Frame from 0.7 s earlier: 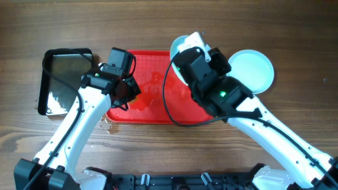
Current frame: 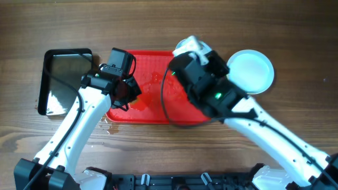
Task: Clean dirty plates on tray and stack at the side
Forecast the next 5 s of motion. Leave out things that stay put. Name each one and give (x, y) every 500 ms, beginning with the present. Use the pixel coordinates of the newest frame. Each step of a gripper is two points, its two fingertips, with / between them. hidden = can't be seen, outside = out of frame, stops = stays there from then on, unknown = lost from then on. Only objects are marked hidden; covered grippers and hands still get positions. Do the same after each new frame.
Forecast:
light blue plate: (195, 62) (241, 62) (249, 66) (250, 71) stops
green and orange sponge: (130, 97) (130, 97) (114, 90) (96, 83) (73, 80) stops
left gripper: (128, 93)/(134, 101) (128, 93)/(134, 101) (112, 86)/(117, 94) (93, 79)/(99, 87) (69, 72)/(76, 83) (63, 70)/(82, 79) (62, 75)/(82, 80) (62, 75)/(82, 80) (62, 75)/(82, 80) (75, 81)/(97, 82) (89, 92)/(116, 89)
right gripper: (211, 64)/(215, 68) (259, 62)/(262, 65) (221, 78)/(225, 74) (170, 98)/(176, 84) (153, 129)/(151, 114) (184, 136)/(178, 117) (216, 111)/(228, 100) (233, 94)/(260, 92) (234, 98)/(261, 95) stops

